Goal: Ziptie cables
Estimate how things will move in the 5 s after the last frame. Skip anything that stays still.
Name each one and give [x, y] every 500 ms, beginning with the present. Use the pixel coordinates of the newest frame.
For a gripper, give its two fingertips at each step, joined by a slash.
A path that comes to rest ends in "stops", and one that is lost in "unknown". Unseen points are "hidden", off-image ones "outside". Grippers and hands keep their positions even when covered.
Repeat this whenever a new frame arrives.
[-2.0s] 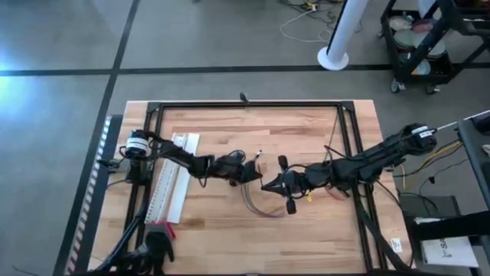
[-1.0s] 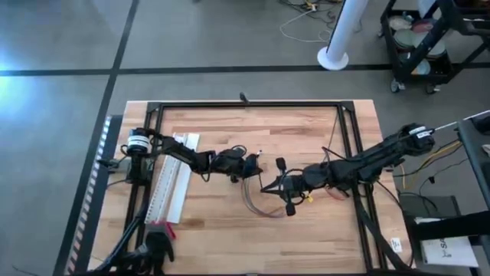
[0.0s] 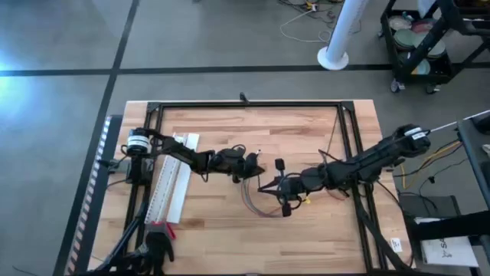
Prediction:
left gripper: [266, 170]/[263, 172] [265, 171]/[263, 172] [265, 170]/[262, 172] [264, 167]/[262, 169] [264, 161]/[263, 162] [263, 158]/[262, 159] stops
right gripper: [257, 189]/[257, 191] [259, 191]/[259, 193] [260, 192]/[260, 194] [260, 192]/[260, 194] [262, 189]/[263, 192] [263, 186]/[264, 188] [263, 182]/[263, 184] stops

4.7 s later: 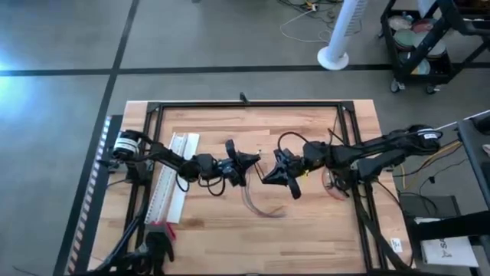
black zip tie: [259, 171] [258, 170] [258, 169] [259, 168] [260, 167] [260, 164] stops
right gripper: [261, 180]/[262, 182] [260, 179]/[260, 181] [259, 177]/[260, 179] [259, 174]/[260, 177] [259, 172]/[260, 174] [258, 167]/[259, 169] stops

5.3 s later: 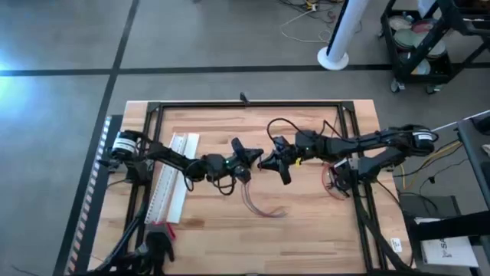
black zip tie: [259, 161] [258, 161] [258, 161] [258, 161] [258, 161] [258, 161] [259, 162] [260, 163] [260, 166] [267, 179] [270, 181]
left gripper: [263, 150]/[263, 153] [263, 153]/[262, 155] [263, 154]/[262, 156] [261, 154]/[260, 156] [261, 154]/[260, 156] [261, 155]/[260, 157] [260, 158]/[260, 159] [260, 160]/[259, 162] [256, 161]/[255, 163] [268, 179]/[265, 189] [270, 183]/[272, 193]
right gripper: [257, 164]/[258, 166] [257, 163]/[258, 165] [257, 163]/[258, 165] [257, 163]/[258, 165] [257, 163]/[258, 165] [257, 163]/[258, 165] [258, 163]/[259, 165] [258, 163]/[259, 166] [260, 169]/[261, 172] [266, 182]/[268, 185] [268, 186]/[269, 187]

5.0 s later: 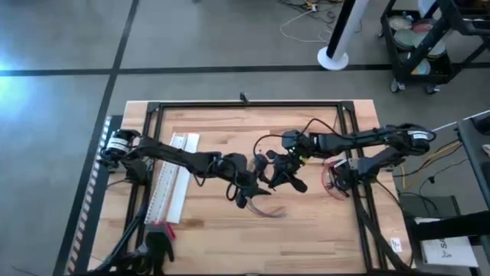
black zip tie: [270, 181] [270, 182] [270, 182] [266, 179] [255, 173] [238, 156] [228, 146] [234, 150] stops
left gripper: [270, 183]/[272, 193] [272, 184]/[272, 192] [273, 185]/[272, 190] [269, 182]/[268, 184] [258, 173]/[257, 174] [237, 149]/[234, 153] [224, 141]/[223, 143] [229, 145]/[227, 147] [227, 150]/[226, 152] stops
right gripper: [268, 186]/[269, 187] [269, 188]/[271, 190] [269, 187]/[271, 189] [270, 179]/[271, 184] [272, 162]/[274, 171] [269, 151]/[267, 161] [260, 153]/[257, 160] [259, 153]/[256, 161] [253, 154]/[253, 161] [245, 155]/[248, 160] [242, 157]/[247, 162]

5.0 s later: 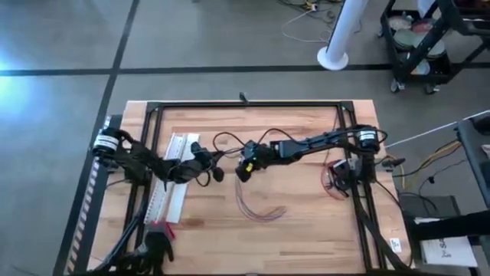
black zip tie: [234, 153] [235, 153] [235, 153] [235, 153] [235, 153] [235, 153] [236, 154] [237, 156] [241, 170] [244, 182] [244, 187]
bundle of colored wires: [249, 197] [249, 198] [250, 198] [252, 199] [254, 199] [256, 198] [253, 191] [249, 183] stops
left gripper: [225, 152]/[224, 154] [226, 153]/[224, 155] [226, 153]/[224, 156] [226, 153]/[224, 156] [226, 153]/[224, 156] [226, 154]/[225, 156] [227, 156]/[225, 158] [228, 158]/[226, 159] [231, 170]/[230, 171] [233, 180]/[232, 181] [233, 185]/[232, 186]
right gripper: [242, 157]/[247, 162] [240, 165]/[245, 169] [237, 177]/[244, 179] [238, 181]/[244, 182] [240, 177]/[246, 179] [242, 173]/[246, 175] [239, 167]/[242, 168] [236, 160]/[239, 161] [235, 155]/[239, 156] [236, 154]/[239, 154] [244, 154]/[247, 155]

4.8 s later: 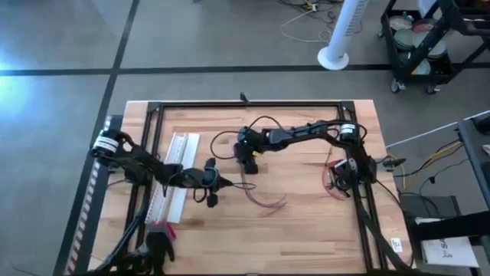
right gripper: [237, 155]/[240, 156] [253, 153]/[256, 153] [253, 156]/[256, 157] [254, 156]/[257, 157] [258, 158]/[261, 159] [263, 157]/[266, 158] [265, 156]/[268, 157] [270, 156]/[273, 156] [273, 156]/[276, 157] stops

